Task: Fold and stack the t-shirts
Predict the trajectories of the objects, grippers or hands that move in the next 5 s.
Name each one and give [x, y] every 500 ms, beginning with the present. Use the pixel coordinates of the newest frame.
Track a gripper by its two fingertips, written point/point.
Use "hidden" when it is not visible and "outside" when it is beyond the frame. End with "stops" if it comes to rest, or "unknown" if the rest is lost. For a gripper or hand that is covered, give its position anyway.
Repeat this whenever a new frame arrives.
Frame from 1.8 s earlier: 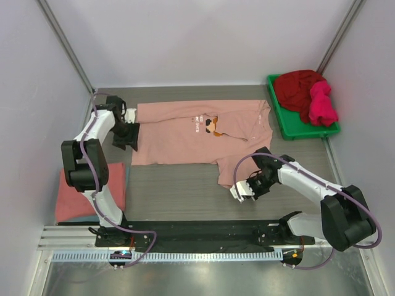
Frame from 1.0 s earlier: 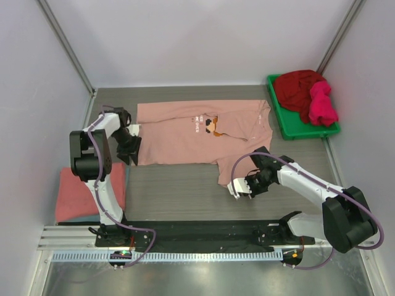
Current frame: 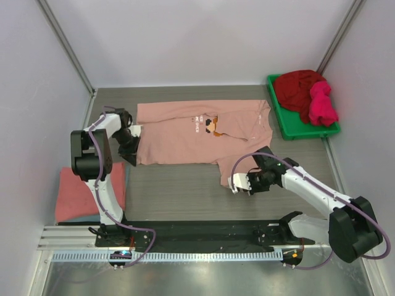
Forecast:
salmon pink t-shirt: [207, 134] [205, 133] [204, 128] [203, 124] [203, 121] [204, 120] [203, 120] [203, 120] [203, 120] [203, 122] [204, 124]
robot's left gripper: [136, 165]/[136, 165] [133, 156]/[133, 156] [131, 141]/[131, 141] [134, 131]/[134, 131] [135, 121]/[135, 121] [132, 117]/[136, 118] [128, 124]/[135, 126] [139, 133]/[144, 135] [138, 137]/[143, 139] [136, 142]/[141, 144] [134, 135]/[140, 139]
robot's right gripper: [251, 188]/[251, 188] [250, 158]/[250, 158] [253, 129]/[253, 129] [259, 104]/[259, 104] [256, 89]/[256, 89] [251, 83]/[254, 79] [258, 102]/[266, 96] [257, 131]/[265, 127] [262, 136]/[269, 132] [268, 138]/[275, 135] [268, 137]/[274, 134]

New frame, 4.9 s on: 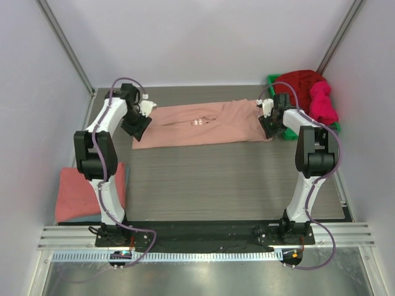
salmon pink t-shirt: [204, 124] [204, 124] [204, 124] [204, 127] [205, 132] [205, 134] [204, 137] [202, 147] [203, 151] stops
robot's left gripper: [134, 136]/[141, 141] [135, 145]/[138, 150] [136, 147]/[138, 150] [138, 157]/[138, 157] [142, 168]/[142, 168] [151, 171]/[151, 171] [157, 181]/[157, 182] [189, 207]/[189, 207] [209, 215]/[209, 216] [219, 182]/[220, 190] [159, 143]/[171, 145]
robot's right gripper: [268, 137]/[274, 134] [268, 136]/[274, 133] [268, 137]/[274, 133] [267, 121]/[274, 118] [262, 112]/[269, 109] [258, 113]/[264, 110] [254, 108]/[254, 108] [234, 97]/[234, 97] [219, 90]/[219, 90] [222, 79]/[232, 75] [236, 92]/[249, 92]

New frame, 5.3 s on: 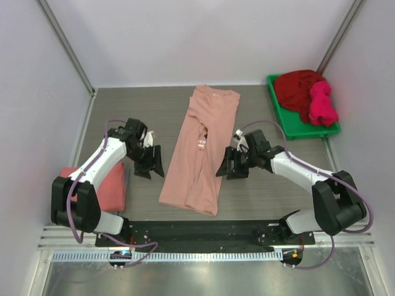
salmon pink t-shirt: [202, 151] [202, 151] [202, 151] [202, 151] [202, 151] [203, 143] [207, 128] stops
robot's left gripper: [152, 178]/[164, 175] [155, 195]/[164, 192] [157, 199]/[163, 196] [161, 198]/[161, 198] [161, 197]/[161, 197] [164, 170]/[164, 170] [171, 134]/[171, 134] [177, 128]/[177, 128] [179, 119]/[182, 119] [162, 130]/[169, 128] [166, 156]/[175, 151]
robot's right gripper: [217, 174]/[227, 177] [216, 201]/[226, 205] [211, 203]/[220, 207] [209, 208]/[216, 211] [208, 205]/[213, 207] [210, 189]/[210, 189] [217, 160]/[217, 160] [225, 150]/[225, 150] [222, 134]/[231, 138] [229, 136]/[240, 140] [226, 163]/[235, 170]

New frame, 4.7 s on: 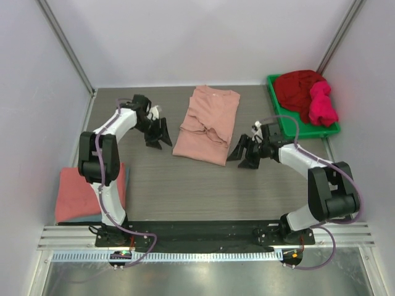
salmon pink t-shirt: [207, 126] [207, 126] [207, 126] [207, 126] [206, 126] [202, 132] [202, 136] [200, 131] [202, 122] stops
robot's left gripper: [163, 148]/[172, 144] [168, 157]/[176, 153] [176, 156]/[178, 155] [177, 155]/[177, 155] [177, 157]/[177, 157] [174, 156]/[174, 156] [174, 159]/[174, 159] [175, 127]/[175, 127] [180, 101]/[180, 101] [166, 104]/[177, 102] [164, 119]/[175, 114]
robot's right gripper: [228, 158]/[238, 165] [225, 162]/[234, 170] [222, 162]/[230, 170] [220, 161]/[225, 167] [223, 163]/[223, 163] [227, 155]/[227, 155] [231, 161]/[231, 161] [226, 142]/[226, 142] [225, 103]/[225, 104] [221, 98]/[226, 101] [220, 110]/[226, 112]

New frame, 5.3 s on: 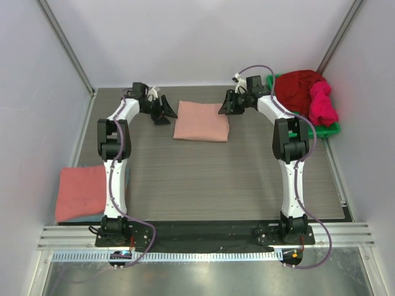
salmon pink t-shirt: [201, 122] [203, 123] [194, 132] [175, 157] [150, 168] [132, 162] [122, 167] [118, 175] [106, 177] [99, 182] [94, 183]
robot's left gripper: [171, 122]/[178, 117] [185, 123]/[188, 119] [186, 128]/[186, 128] [161, 146]/[161, 146] [144, 163]/[145, 163] [127, 148]/[127, 149] [119, 160]/[120, 160] [109, 166]/[109, 167] [89, 167]/[89, 167] [71, 176]/[71, 176] [67, 176]/[67, 177]
robot's right gripper: [218, 114]/[225, 114] [215, 118]/[222, 118] [220, 118]/[227, 118] [227, 114]/[234, 112] [233, 122]/[240, 119] [235, 128]/[243, 124] [235, 128]/[242, 125] [232, 130]/[239, 126] [227, 131]/[234, 128] [225, 132]/[232, 128] [222, 133]/[229, 129]

